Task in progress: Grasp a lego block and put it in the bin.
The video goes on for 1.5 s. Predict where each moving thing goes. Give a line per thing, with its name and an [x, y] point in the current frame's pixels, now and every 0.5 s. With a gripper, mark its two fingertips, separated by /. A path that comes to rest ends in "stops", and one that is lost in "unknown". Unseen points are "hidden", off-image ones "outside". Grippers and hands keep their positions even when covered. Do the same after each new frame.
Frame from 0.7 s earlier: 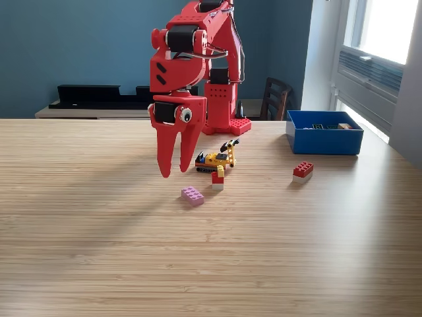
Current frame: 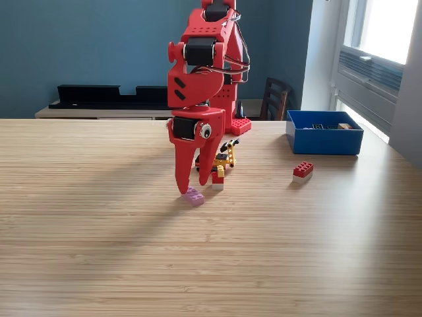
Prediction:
gripper: [201, 189]/[187, 194] [201, 190]/[181, 196] [195, 190]/[176, 194] [195, 184]/[177, 189]

